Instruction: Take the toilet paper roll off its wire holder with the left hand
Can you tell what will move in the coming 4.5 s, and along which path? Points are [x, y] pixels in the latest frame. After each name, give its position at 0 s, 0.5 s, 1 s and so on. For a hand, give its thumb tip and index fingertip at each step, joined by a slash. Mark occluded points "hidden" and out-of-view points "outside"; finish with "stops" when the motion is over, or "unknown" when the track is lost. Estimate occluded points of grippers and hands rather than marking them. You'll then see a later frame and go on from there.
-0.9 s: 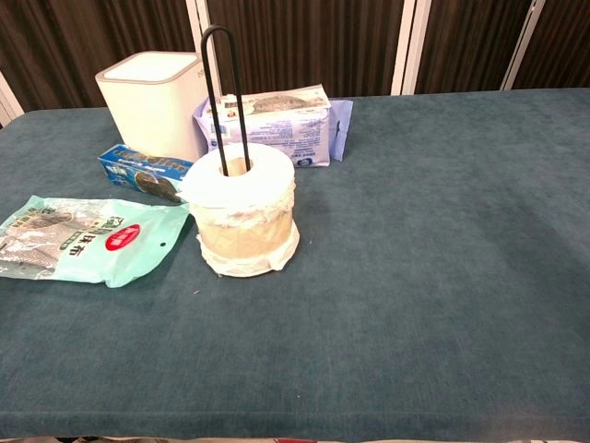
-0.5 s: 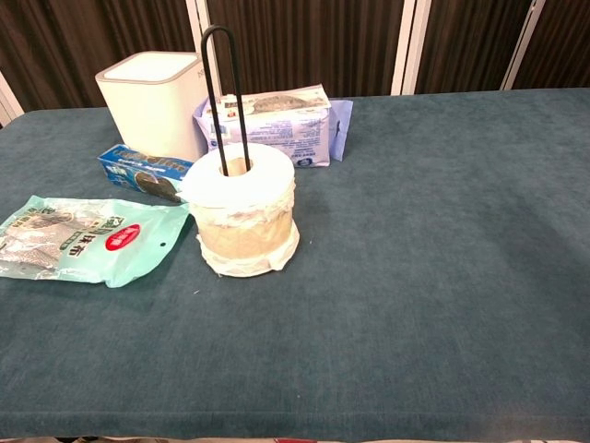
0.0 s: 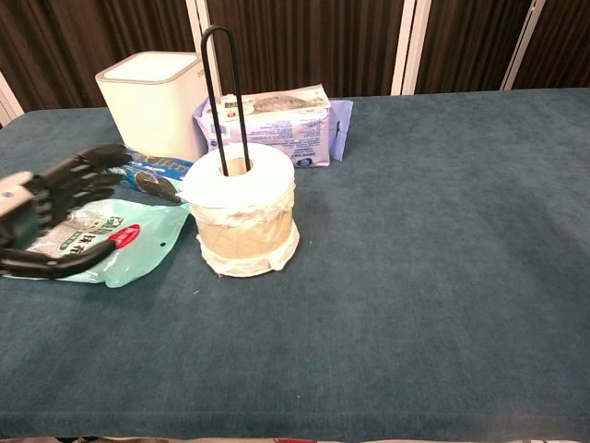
white toilet paper roll: [242, 209] [242, 209] [258, 205] [266, 179] [267, 113] hidden [75, 108] [101, 234] [107, 267] [110, 263]
black wire roll holder: [240, 164] [240, 164] [255, 161] [266, 158] [279, 153] [290, 153] stops
left robot hand: [114, 243]/[126, 149] [214, 231]/[201, 157] [247, 218]/[231, 147] [261, 180]/[242, 118] [258, 105]/[235, 47] outside [48, 114]/[38, 31] [73, 256]/[83, 163] [71, 285]/[86, 191] [41, 256]/[52, 156]

